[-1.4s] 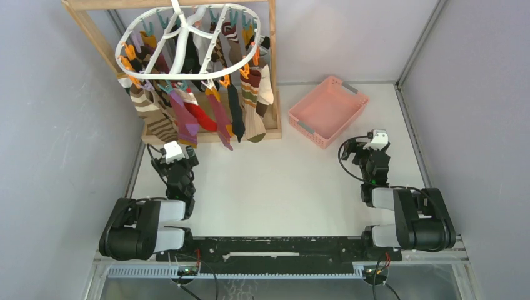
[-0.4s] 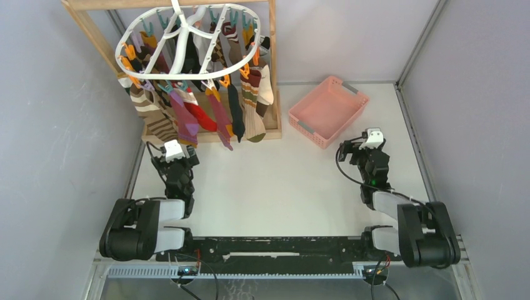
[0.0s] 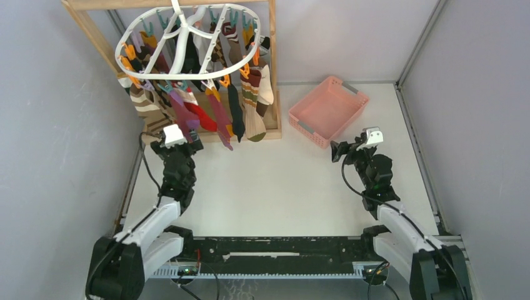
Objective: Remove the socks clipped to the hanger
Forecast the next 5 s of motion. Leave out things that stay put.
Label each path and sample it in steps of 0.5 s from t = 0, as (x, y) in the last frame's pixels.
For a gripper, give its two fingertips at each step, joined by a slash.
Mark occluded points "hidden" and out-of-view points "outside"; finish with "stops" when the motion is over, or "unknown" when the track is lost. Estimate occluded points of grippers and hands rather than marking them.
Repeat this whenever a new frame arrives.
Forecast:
pink plastic basket: (329, 112) (329, 112) (329, 112) (329, 112) (329, 112) (329, 112) (329, 112) (343, 123) (335, 140) (312, 148) (286, 155)
robot's left gripper: (166, 138)/(190, 130) (192, 138)/(214, 135) (233, 156)/(248, 164) (242, 165)/(256, 169) (244, 162)/(257, 166) (230, 172)/(249, 173) (230, 182)/(250, 184) (236, 180)/(255, 183) (235, 180)/(255, 183) (228, 174)/(249, 175) (219, 171)/(240, 170)
robot's right gripper: (331, 141)/(354, 137) (312, 156)/(332, 147) (297, 187)/(313, 177) (306, 185)/(323, 178) (305, 173)/(326, 170) (306, 115)/(327, 115) (293, 125)/(311, 120) (306, 131)/(309, 130) (296, 152)/(297, 152) (276, 173)/(278, 173) (249, 193)/(269, 187)

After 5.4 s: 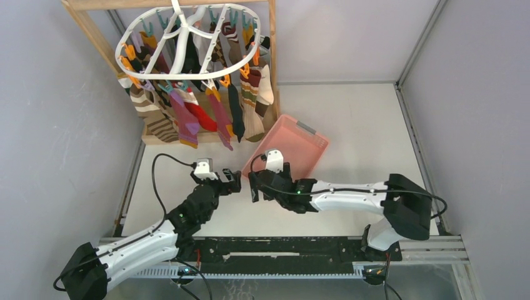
pink plastic basket: (285, 157) (282, 160) (282, 160) (281, 167) (275, 173) (269, 175) stops
robot's left gripper: (218, 172)/(239, 171) (217, 174)/(238, 172) (217, 174)/(238, 172) (213, 173)/(235, 170) (214, 173)/(235, 171) (211, 173)/(232, 170) (208, 173)/(229, 169) stops
robot's right gripper: (254, 189)/(277, 182) (287, 148)/(311, 143) (297, 127)/(317, 121) (308, 145)/(320, 142) (309, 171)/(320, 170) (295, 185)/(316, 181) (299, 134)/(321, 135) (277, 121)/(292, 121) (270, 120)/(285, 121) (275, 126)/(285, 126) (280, 127)/(284, 127)

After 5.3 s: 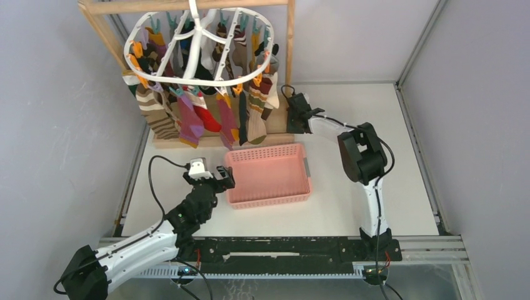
pink plastic basket: (268, 176) (268, 176) (268, 176) (268, 176) (268, 176) (268, 176) (268, 176) (267, 181) (267, 186) stops
wooden stand: (205, 77) (233, 78) (251, 79) (257, 80) stops
white oval clip hanger: (199, 48) (238, 49) (252, 50) (259, 53) stops
maroon sock with purple toe: (227, 122) (272, 123) (276, 128) (281, 131) (284, 136) (276, 135) (281, 139) (280, 140) (279, 141) (280, 134) (282, 137)
robot's left gripper: (207, 171)/(229, 167) (210, 171)/(232, 168) (211, 170)/(233, 167) (197, 162)/(219, 155) (192, 160)/(214, 151) (192, 158)/(214, 150) (205, 159)/(225, 154) (215, 166)/(236, 164) (221, 175)/(242, 174) (213, 176)/(235, 174) (209, 171)/(231, 168)
robot's right gripper: (291, 130)/(295, 130) (313, 134)/(318, 134) (327, 134)/(331, 135) (331, 140)/(345, 143) (334, 140)/(355, 147) (334, 142)/(355, 150) (305, 163)/(322, 162) (301, 182)/(312, 181) (300, 192)/(315, 190) (300, 186)/(324, 184) (299, 179)/(320, 175)

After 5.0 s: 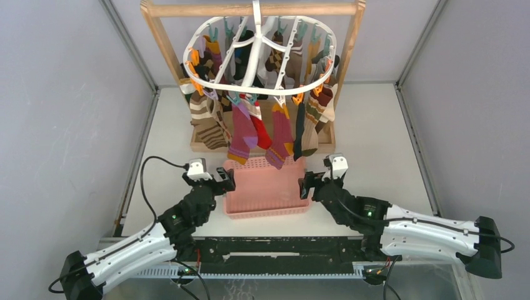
maroon sock with purple toe: (281, 138) (289, 133) (288, 133) (289, 132) (290, 130) (292, 133) (292, 143) (287, 150) (280, 151) (273, 152) (269, 154)
robot's left gripper: (209, 173)/(231, 169) (211, 168)/(233, 166) (214, 166)/(235, 164) (217, 165)/(238, 164) (217, 166)/(238, 165) (224, 165)/(245, 167) (241, 168)/(258, 176) (254, 173)/(268, 185) (257, 176)/(269, 192) (256, 178)/(267, 194) (261, 186)/(263, 189)
robot's right gripper: (300, 180)/(322, 176) (282, 178)/(303, 167) (283, 160)/(300, 153) (277, 158)/(294, 151) (282, 151)/(290, 148) (280, 157)/(281, 156) (281, 173)/(282, 173) (274, 185)/(274, 184) (268, 188)/(268, 188) (264, 187)/(265, 187) (263, 185)/(263, 184)

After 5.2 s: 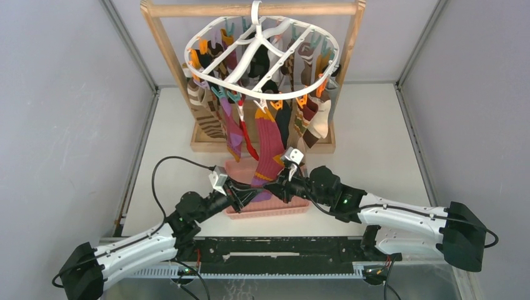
maroon sock with purple toe: (268, 155) (266, 152) (263, 146) (260, 142) (258, 141) (256, 142) (253, 142) (252, 144) (254, 143) (257, 141) (259, 140)
robot's left gripper: (262, 187)/(262, 188) (259, 184)/(259, 184) (253, 172)/(253, 172) (244, 163)/(244, 163) (240, 161)/(240, 161) (239, 161)/(239, 161) (233, 158)/(233, 158) stops
robot's right gripper: (263, 185)/(263, 184) (264, 188)/(274, 176) (272, 187)/(285, 173) (260, 178)/(277, 160) (242, 145)/(264, 129) (246, 116)/(266, 107) (248, 104)/(269, 96) (248, 102)/(269, 95) (254, 100)/(274, 95) (271, 96)/(291, 91) (276, 93)/(296, 89)

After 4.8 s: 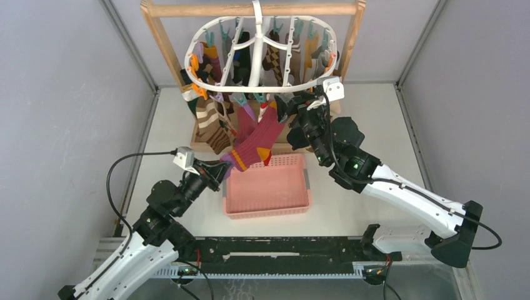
maroon sock with purple toe: (258, 140) (259, 140) (259, 140) (260, 153) (241, 172) (244, 170) (248, 167) (250, 175) (250, 176) (253, 186) (251, 186)
robot's left gripper: (231, 160)/(231, 160) (233, 160)/(233, 160) (234, 160)/(234, 160) (235, 160)/(235, 160) (236, 160)/(236, 160) (239, 160)/(239, 160) (241, 159)/(241, 159) (246, 166)/(246, 166) (245, 175)/(253, 176) (240, 177)/(259, 182) (241, 181)/(260, 187)
robot's right gripper: (276, 94)/(296, 89) (275, 93)/(294, 89) (276, 92)/(292, 88) (282, 91)/(283, 91) (282, 91)/(284, 91) (273, 96)/(293, 92) (279, 131)/(301, 124) (290, 165)/(310, 158) (291, 176)/(310, 169) (287, 187)/(306, 178) (289, 197)/(305, 187)

